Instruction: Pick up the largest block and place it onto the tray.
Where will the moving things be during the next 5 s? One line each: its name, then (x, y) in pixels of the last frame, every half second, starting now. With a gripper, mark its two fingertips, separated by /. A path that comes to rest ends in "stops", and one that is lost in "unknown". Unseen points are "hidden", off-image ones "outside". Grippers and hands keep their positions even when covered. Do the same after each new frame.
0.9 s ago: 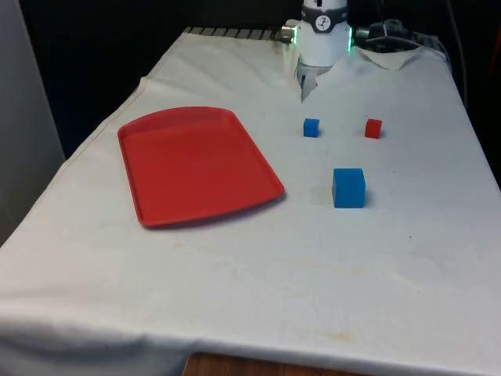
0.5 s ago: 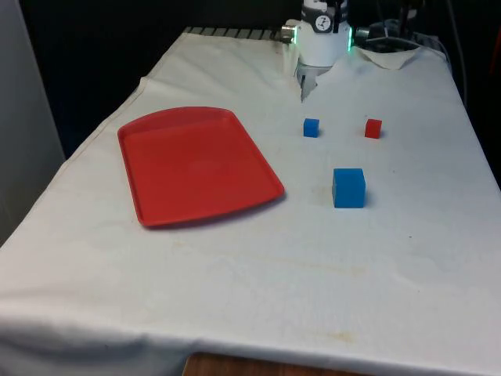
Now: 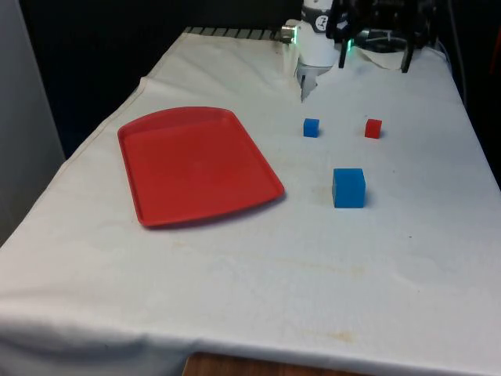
large blue block: (348, 188) (348, 188) (348, 188) (348, 188) (348, 188) (348, 188) (348, 188) (349, 187) (350, 185) (351, 183) (352, 164)
black gripper: (341, 67)/(404, 72) (344, 85)/(406, 89) (340, 107)/(401, 112) (336, 130)/(395, 136) (332, 152)/(389, 159) (328, 164)/(384, 171) (325, 176)/(379, 183) (324, 184)/(375, 190) (329, 185)/(372, 190) (333, 185)/(369, 190) (333, 167)/(368, 172)

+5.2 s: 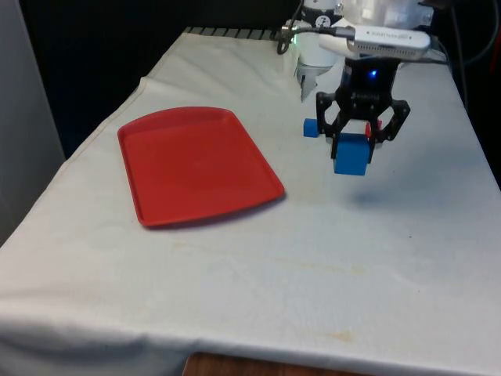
large blue block: (352, 154) (330, 144) (299, 141) (266, 137) (239, 133) (219, 136) (199, 136) (185, 141) (179, 150) stops
black gripper: (333, 158)/(369, 163) (311, 147)/(347, 152) (281, 144)/(315, 150) (249, 140)/(282, 146) (222, 137)/(255, 142) (203, 139)/(234, 145) (183, 139)/(214, 144) (169, 143)/(200, 149) (161, 150)/(196, 157) (156, 147)/(200, 156) (150, 136)/(199, 144)

